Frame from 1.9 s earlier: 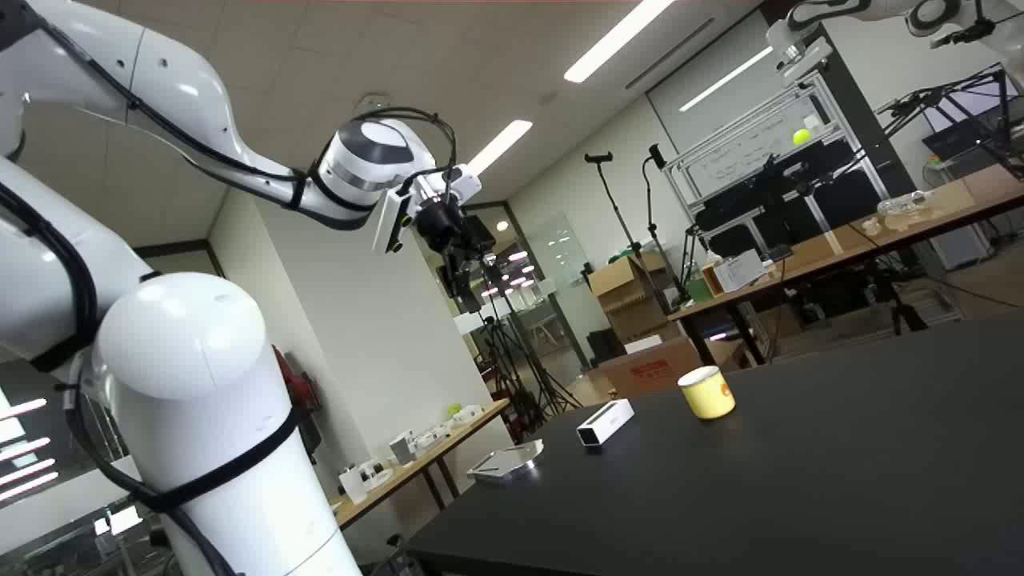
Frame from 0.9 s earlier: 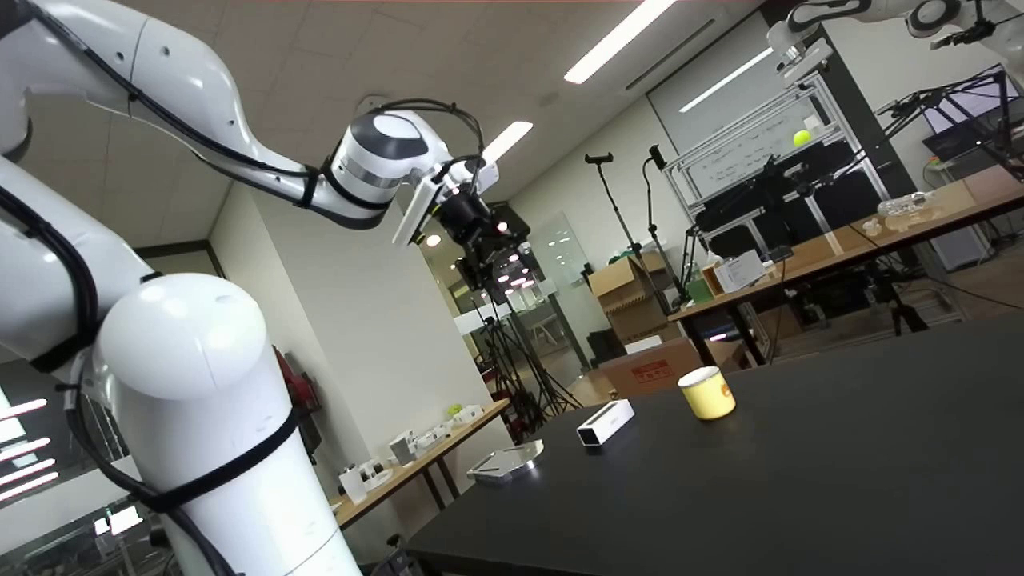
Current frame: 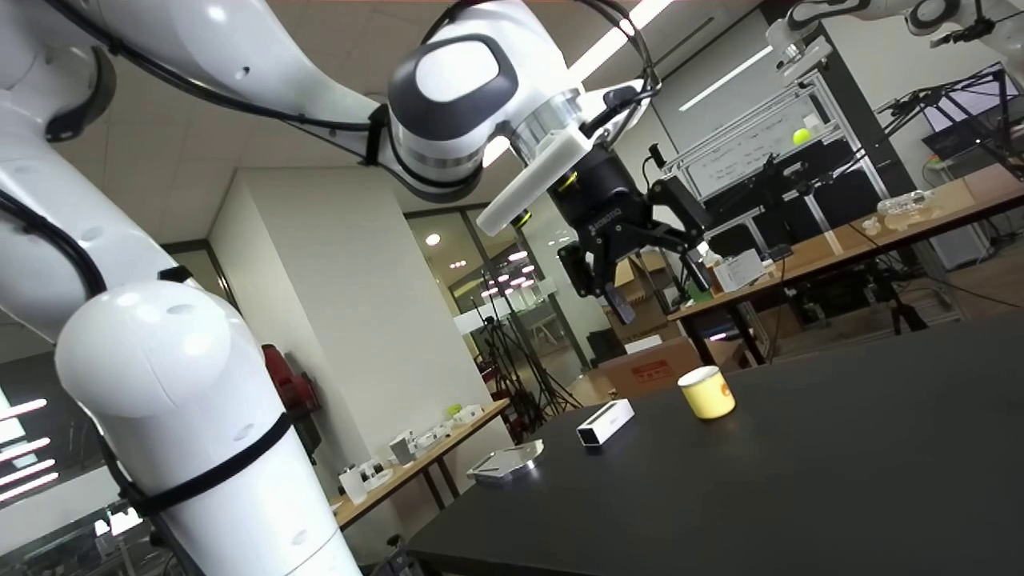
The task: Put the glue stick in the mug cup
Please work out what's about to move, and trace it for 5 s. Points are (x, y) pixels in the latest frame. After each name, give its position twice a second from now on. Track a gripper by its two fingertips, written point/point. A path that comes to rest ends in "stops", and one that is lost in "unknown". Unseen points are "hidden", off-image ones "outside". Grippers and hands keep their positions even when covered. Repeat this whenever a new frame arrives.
gripper: (709, 284)/(636, 317) (703, 280)/(632, 314) (740, 252)/(671, 285) (822, 219)/(751, 250) (962, 165)/(869, 198) (978, 166)/(885, 197) (972, 172)/(886, 199) (1020, 215)/(936, 235) outside/(997, 279) outside outside

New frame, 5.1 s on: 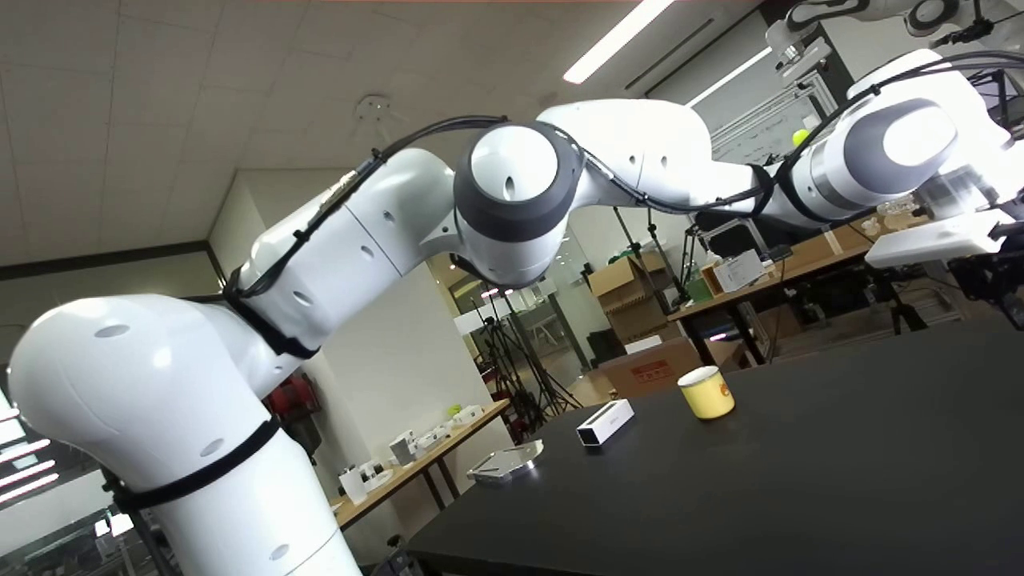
green and yellow glue stick: hidden hidden (1022, 306) (938, 266) (818, 249) (750, 288) (699, 325) (657, 358) (619, 384) (598, 389) (598, 390)
gripper: outside outside outside (974, 245)/(946, 250) (820, 235)/(802, 241) (750, 280)/(734, 286) (707, 314)/(692, 320) (663, 346)/(649, 351) (623, 373)/(610, 379) (602, 377)/(589, 384) (603, 379)/(589, 385)

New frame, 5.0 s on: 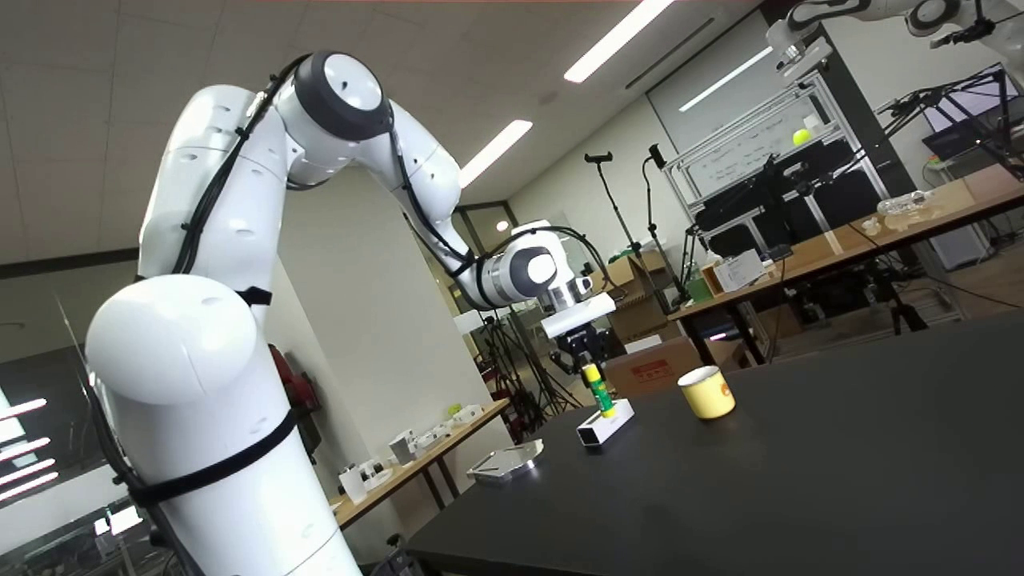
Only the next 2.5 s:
green and yellow glue stick: (598, 390) (629, 368) (659, 346) (690, 360) (706, 373) (710, 379)
gripper: (603, 379)/(589, 385) (632, 355)/(619, 362) (661, 335)/(650, 343) (693, 349)/(681, 357) (708, 355)/(692, 366) (702, 325)/(673, 345)

